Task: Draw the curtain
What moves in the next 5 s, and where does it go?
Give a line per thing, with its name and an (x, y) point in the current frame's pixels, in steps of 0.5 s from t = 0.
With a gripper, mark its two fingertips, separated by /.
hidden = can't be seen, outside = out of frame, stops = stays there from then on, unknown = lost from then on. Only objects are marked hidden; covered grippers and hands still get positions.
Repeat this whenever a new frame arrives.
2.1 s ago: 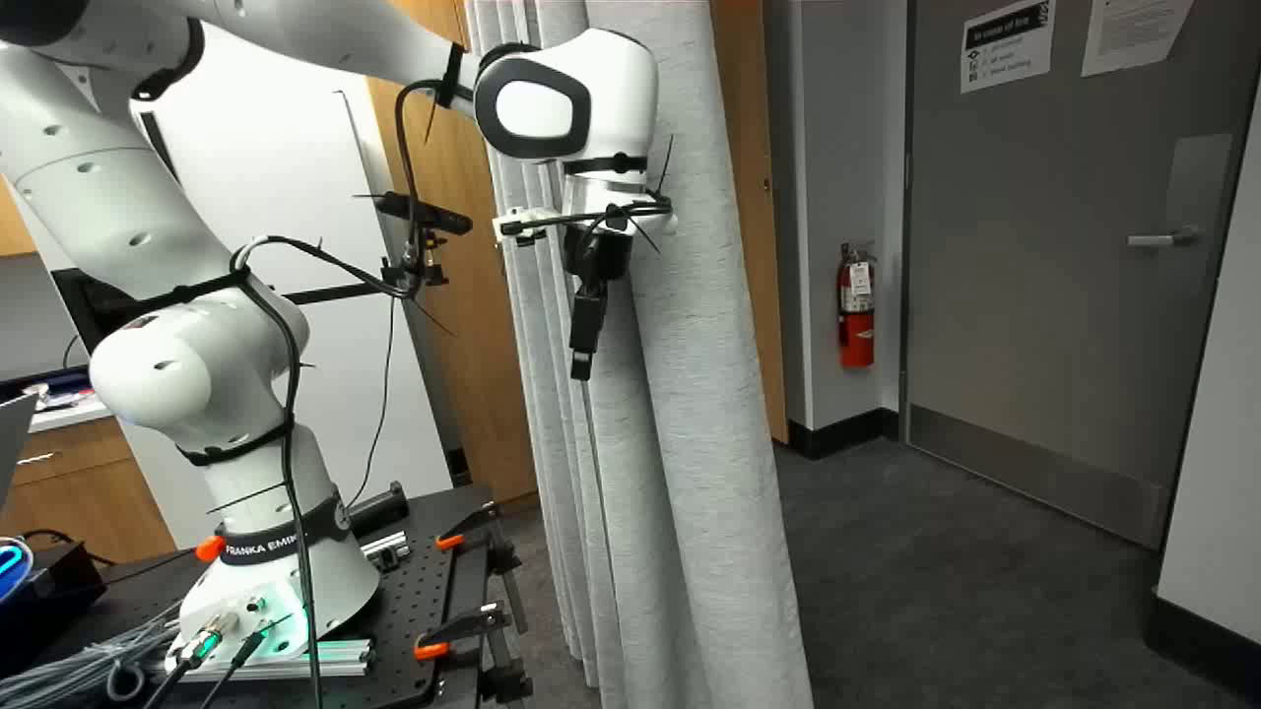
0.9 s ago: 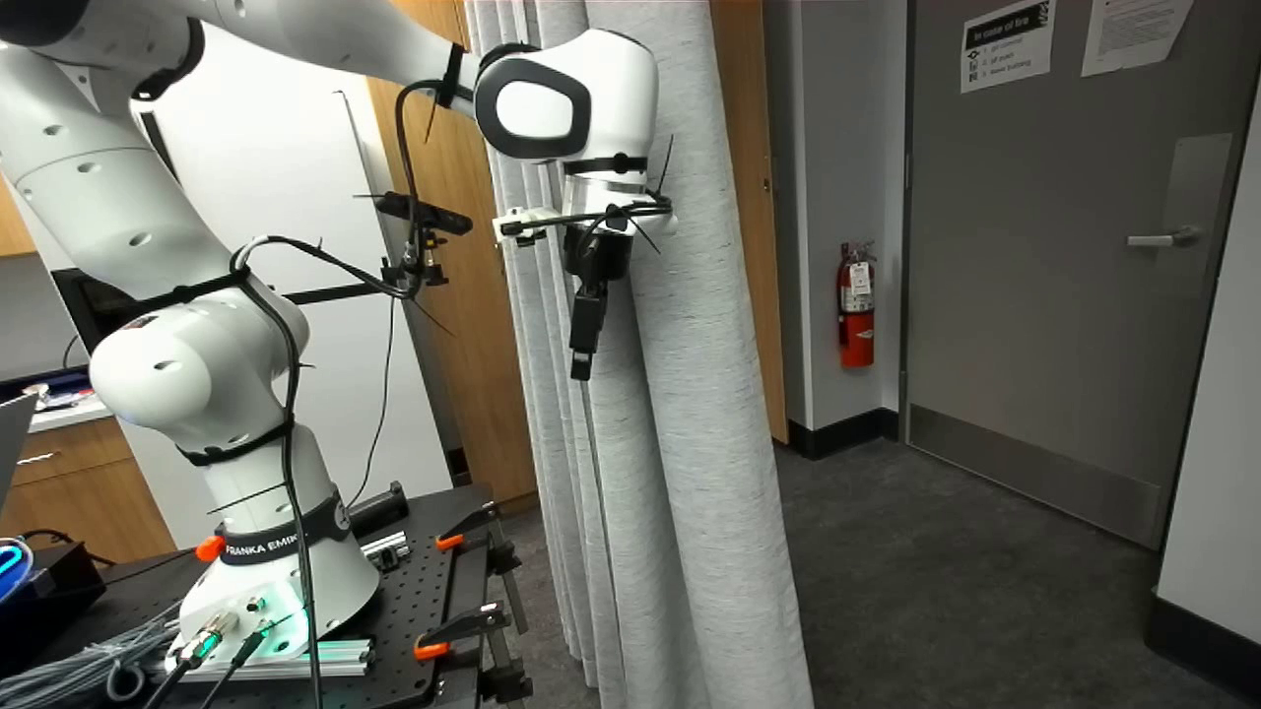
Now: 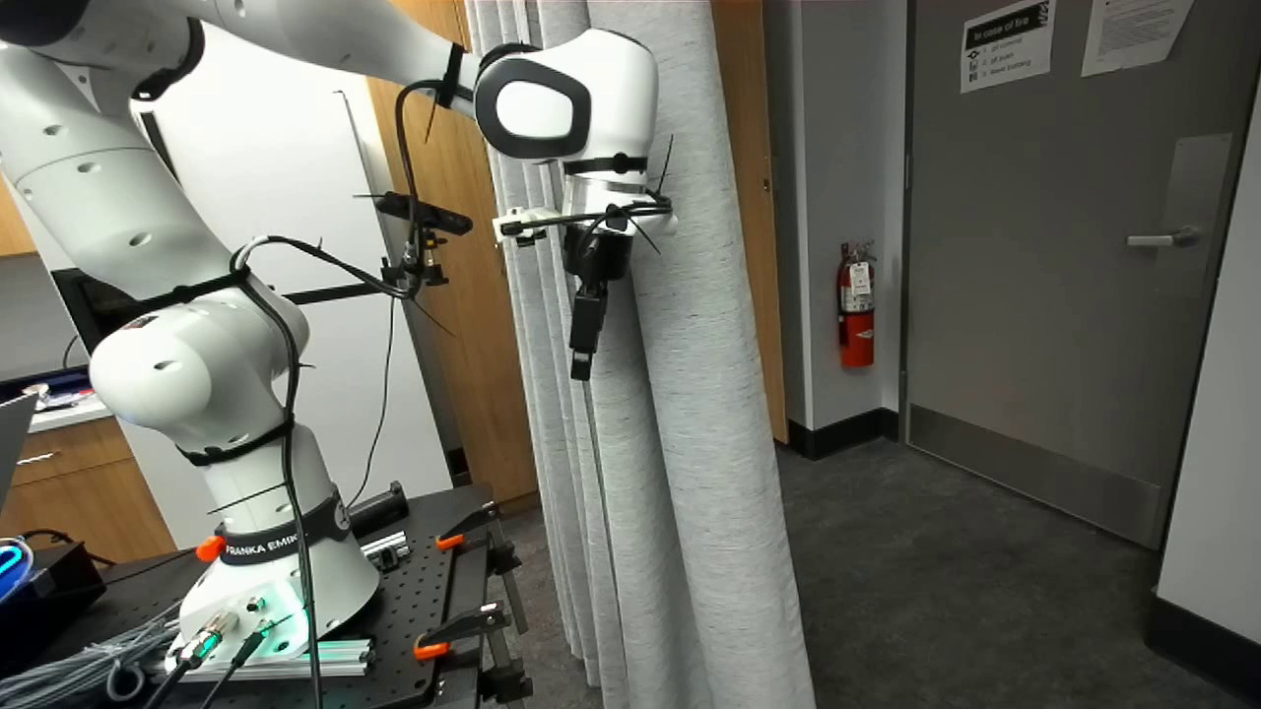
light grey curtain: (646, 347) (646, 347) (646, 347) (646, 347) (646, 347) (652, 347) (658, 348) (662, 348) (661, 345) (660, 343) (674, 343)
gripper: (580, 378)/(588, 354) (586, 375)/(591, 351) (616, 338)/(601, 318) (620, 278)/(586, 271) (666, 215)/(628, 222) (688, 173)/(652, 193) (696, 168)/(664, 187) (695, 172)/(682, 180) (695, 166)/(694, 167) (722, 153)/(721, 154) (773, 53)/(773, 54)

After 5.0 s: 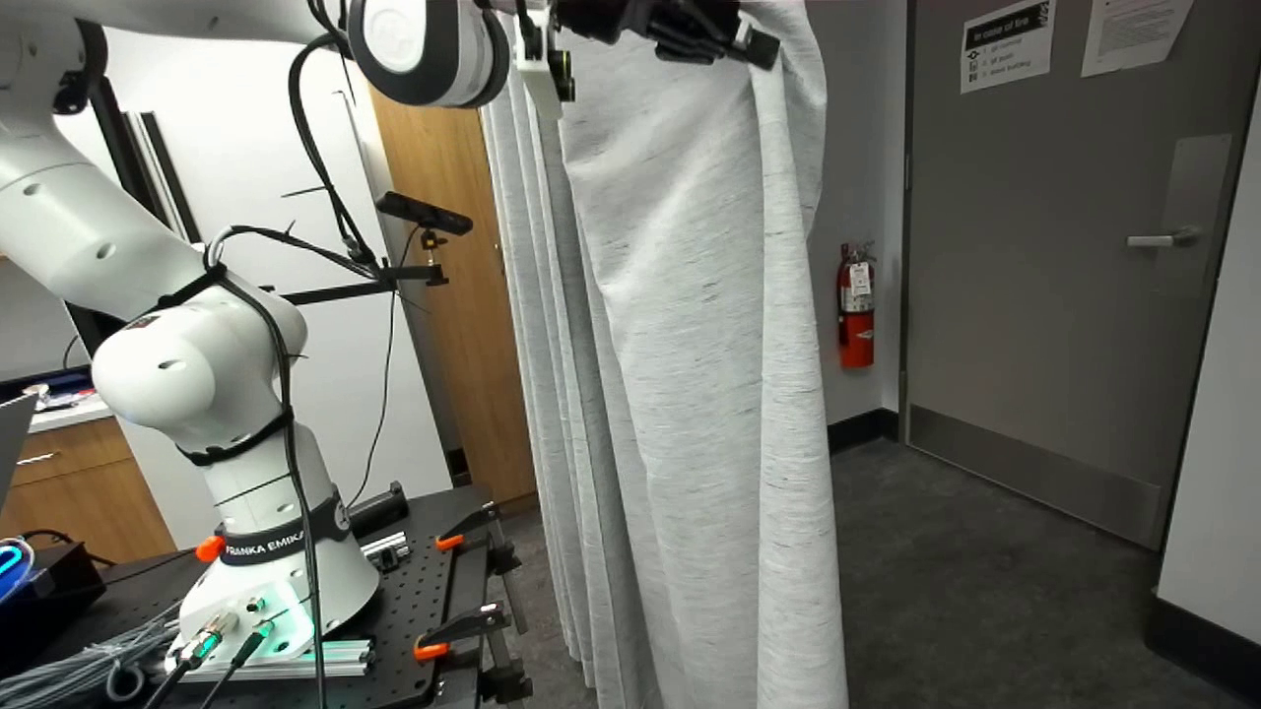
light grey curtain: (674, 343) (742, 335) (790, 339) (830, 341) (891, 343) (888, 343) (852, 342) (816, 341) (841, 340) (871, 339) (883, 340)
gripper: (773, 53)/(773, 54) outside outside outside outside outside outside outside outside outside outside

